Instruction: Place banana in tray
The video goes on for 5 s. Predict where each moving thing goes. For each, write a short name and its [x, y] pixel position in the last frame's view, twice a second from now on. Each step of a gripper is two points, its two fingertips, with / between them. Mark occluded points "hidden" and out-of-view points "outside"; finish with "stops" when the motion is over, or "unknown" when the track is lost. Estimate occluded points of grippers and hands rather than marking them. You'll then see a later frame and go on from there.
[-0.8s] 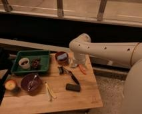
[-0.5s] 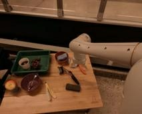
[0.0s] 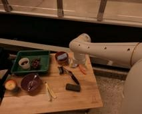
yellow peeled banana: [50, 92] [50, 92] [50, 92] [50, 92] [50, 92] [50, 92] [50, 92] [50, 92] [50, 92] [51, 92] [52, 86]
robot's right gripper: [73, 66]/[88, 68] [73, 66]/[88, 68] [72, 66]/[88, 68] [67, 67]/[83, 67] [56, 73]/[72, 70] [53, 76]/[69, 72] [47, 83]/[62, 77] [43, 89]/[57, 81] [43, 90]/[57, 82] [47, 89]/[57, 85] [50, 88]/[53, 87]

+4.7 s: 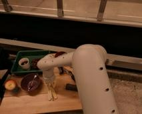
yellow peeled banana: [51, 92] [53, 82] [54, 73] [55, 65] [54, 61] [52, 60] [45, 58] [40, 56] [39, 56] [39, 57] [40, 58]
robot's right gripper: [49, 89]/[56, 86] [51, 86]/[52, 85] [54, 76]/[55, 75] [57, 59]/[58, 59] [57, 58]/[58, 58] [54, 56]/[55, 56] [45, 53]/[46, 52] [40, 52]/[43, 52] [39, 53]/[44, 52] [36, 53]/[47, 52] [33, 53]/[47, 51]

